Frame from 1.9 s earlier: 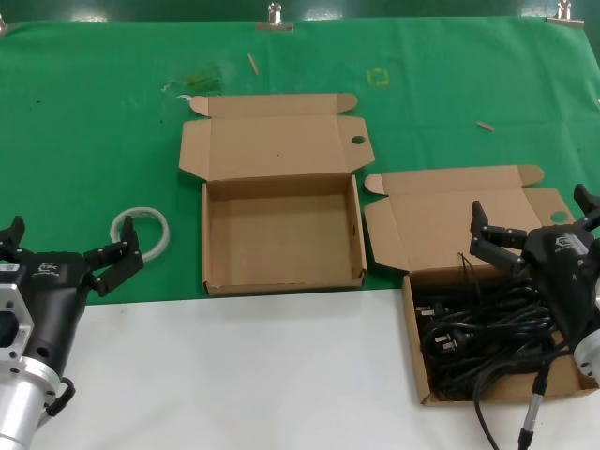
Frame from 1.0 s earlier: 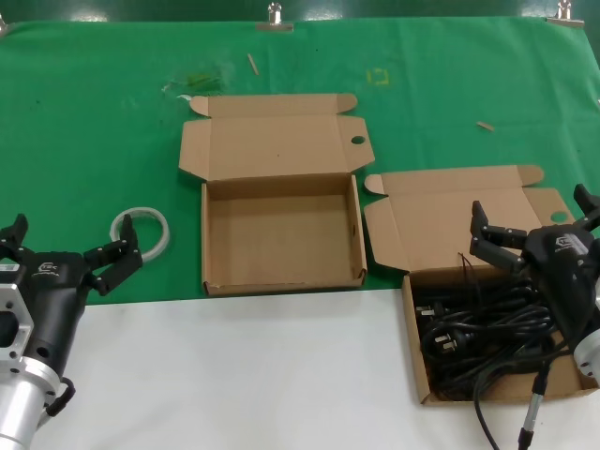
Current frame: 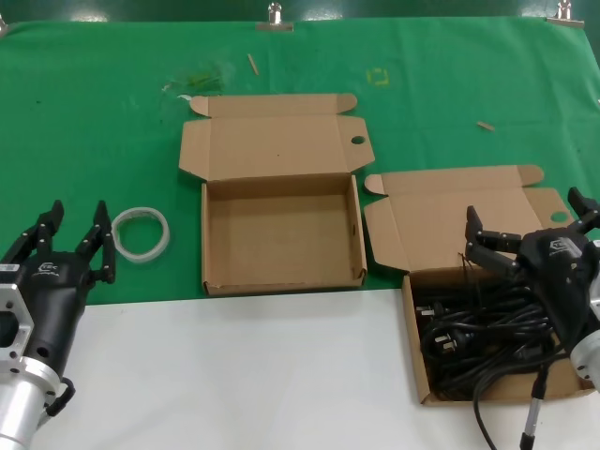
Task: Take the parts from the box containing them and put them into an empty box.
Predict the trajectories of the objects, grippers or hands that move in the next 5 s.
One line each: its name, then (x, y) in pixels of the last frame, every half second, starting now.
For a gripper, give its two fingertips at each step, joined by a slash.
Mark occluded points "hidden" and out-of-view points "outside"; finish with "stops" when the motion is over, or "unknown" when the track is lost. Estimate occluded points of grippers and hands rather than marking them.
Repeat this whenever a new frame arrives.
bundled black power cord: (489, 330) (489, 330) (489, 330) (489, 330) (489, 330) (489, 330) (489, 330) (489, 330) (489, 325) (488, 323) (481, 311)
robot's left gripper: (58, 206)/(103, 207) (73, 204)/(90, 204) (78, 204)/(85, 204) stops
robot's right gripper: (471, 211)/(569, 193) (444, 211)/(534, 171) (437, 241)/(490, 154) (507, 316)/(495, 217) (572, 357)/(533, 266) (570, 352)/(531, 266) (550, 349)/(514, 268) (547, 342)/(520, 280) (534, 328)/(520, 297) (528, 316)/(523, 303) (530, 307)/(527, 299)

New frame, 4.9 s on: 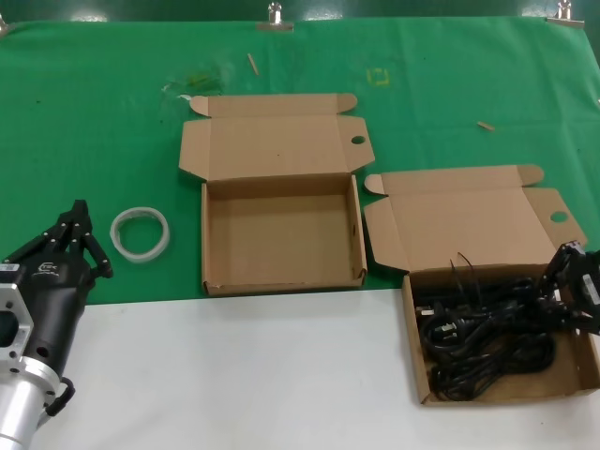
bundled black power cord: (487, 319) (456, 281) (399, 241) (329, 218) (292, 227) (286, 232) (286, 237) (285, 247) (285, 253) stops
robot's left gripper: (78, 204)/(85, 204) (78, 204)/(85, 204) (78, 204)/(85, 204) (78, 204)/(85, 204) (78, 204)/(85, 204) (78, 204)/(85, 204) (78, 204)/(85, 204) (78, 204)/(85, 204) (77, 204)/(86, 204) (65, 205)/(97, 205) (44, 210)/(114, 210)
robot's right gripper: (530, 311)/(527, 303) (503, 277)/(500, 268) (436, 232)/(434, 224) (370, 209)/(368, 200) (323, 226)/(321, 218) (322, 228)/(321, 220) (316, 230)/(314, 222) (319, 232)/(313, 212) (323, 241)/(312, 201) (331, 254)/(313, 185) (309, 256)/(304, 177)

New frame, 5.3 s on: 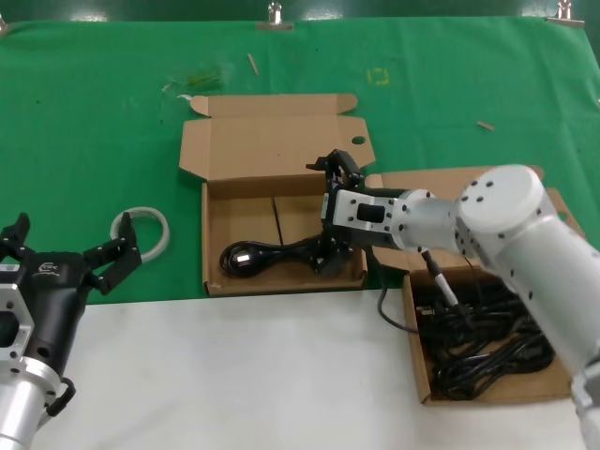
robot's left gripper: (34, 213)/(121, 214) (24, 218)/(128, 218) stops
robot's right gripper: (297, 252)/(309, 171) (304, 237)/(346, 165) (345, 222)/(412, 168) (413, 210)/(500, 179) (466, 205)/(562, 190) stops

